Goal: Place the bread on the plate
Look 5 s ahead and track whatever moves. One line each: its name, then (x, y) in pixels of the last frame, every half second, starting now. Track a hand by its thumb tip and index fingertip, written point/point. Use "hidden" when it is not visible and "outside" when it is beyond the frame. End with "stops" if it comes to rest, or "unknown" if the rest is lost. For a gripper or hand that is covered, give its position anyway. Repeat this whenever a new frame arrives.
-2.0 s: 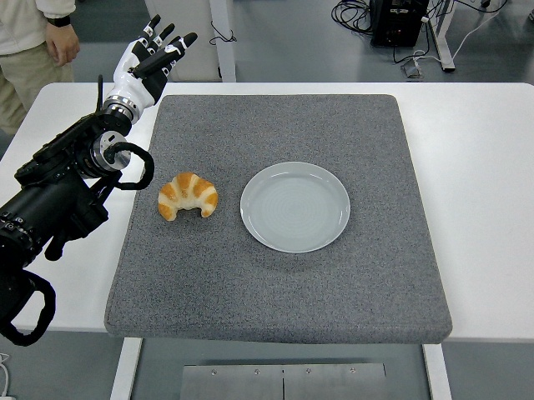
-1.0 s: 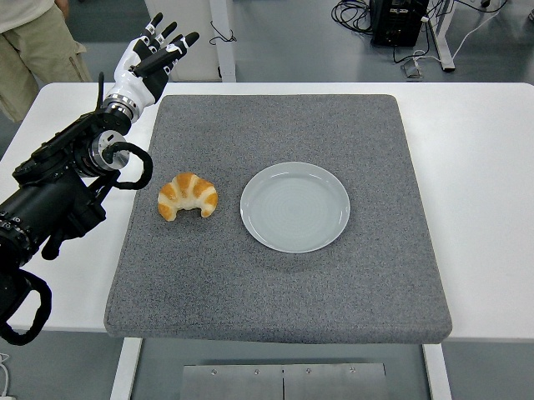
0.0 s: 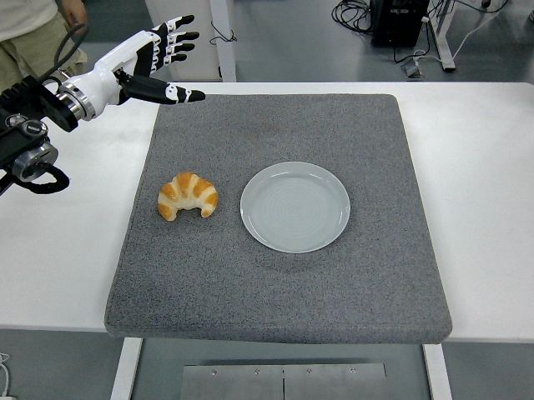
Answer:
croissant: (188, 195) (188, 195) (188, 195) (188, 195) (188, 195) (188, 195) (188, 195) (192, 165) (199, 104) (271, 115) (303, 143)
five-fingered robot hand: (204, 97)/(193, 17) (185, 151)/(197, 74) (181, 193)/(210, 120) (180, 212)/(216, 145) (185, 216)/(221, 151) (190, 218)/(223, 153) (195, 211)/(217, 178) (200, 179)/(220, 154) (208, 120)/(230, 93) (277, 131)/(305, 107) (309, 158)/(338, 136)
human hand: (71, 28)/(79, 34) (44, 22)/(53, 27) (35, 21)/(44, 26) (65, 68)/(75, 75) outside outside outside outside outside (97, 7)/(98, 17) (91, 10)/(95, 19)

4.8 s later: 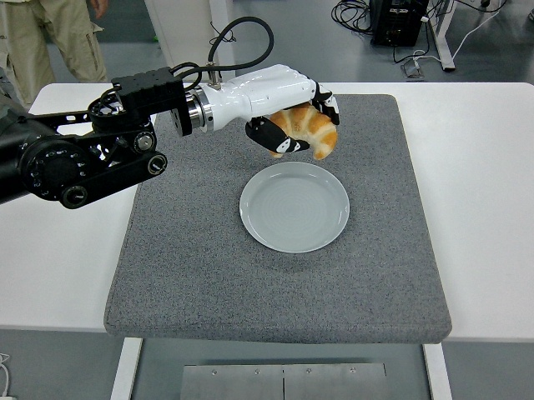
croissant: (302, 130) (305, 163) (309, 192) (307, 206) (310, 201) stops
five-fingered robot hand: (309, 146)/(338, 123) (310, 177)/(338, 157) (314, 204)/(339, 186) (313, 218)/(337, 201) (310, 221)/(354, 172) (308, 188)/(359, 121) (310, 108)/(331, 37) (287, 42)/(271, 0) (245, 21)/(212, 0) (210, 23)/(168, 6) (205, 48)/(166, 31)
human hand: (94, 9)/(98, 18) (87, 11)/(92, 21) (64, 20)/(70, 29) (47, 18)/(53, 26) (71, 43)/(81, 51) (57, 36)/(64, 45) (49, 27)/(55, 35) outside outside (84, 11)/(88, 17) (78, 12)/(82, 19)

